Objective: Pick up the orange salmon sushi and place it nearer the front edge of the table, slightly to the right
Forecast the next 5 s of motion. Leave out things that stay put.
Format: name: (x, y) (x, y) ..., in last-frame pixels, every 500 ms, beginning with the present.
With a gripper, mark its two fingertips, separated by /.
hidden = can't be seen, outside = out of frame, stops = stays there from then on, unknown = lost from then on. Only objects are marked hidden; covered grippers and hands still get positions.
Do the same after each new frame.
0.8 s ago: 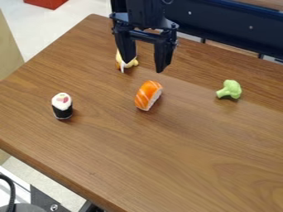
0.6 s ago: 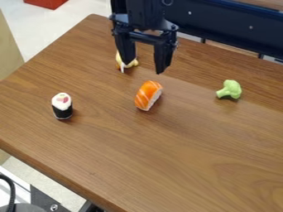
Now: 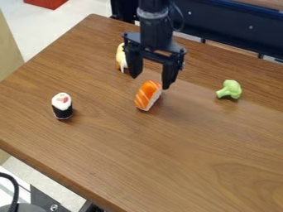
orange salmon sushi: (148, 95) (148, 95) (148, 95) (141, 94) (140, 85) (152, 101) (163, 117) (175, 138) (187, 162) (188, 160) (189, 157)
black robot gripper: (134, 78)/(165, 89) (133, 86)/(161, 99) (130, 93)/(157, 107) (131, 98)/(149, 108) (130, 91)/(149, 100) (140, 106)/(161, 117) (150, 121)/(172, 135) (160, 141)/(182, 157) (171, 162)/(191, 181) (165, 156)/(191, 177) (160, 149)/(190, 172)

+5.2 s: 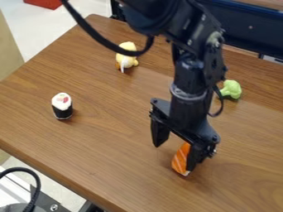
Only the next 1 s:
black robot gripper: (157, 146)/(189, 171) (144, 114)/(177, 132) (131, 82)/(165, 92)

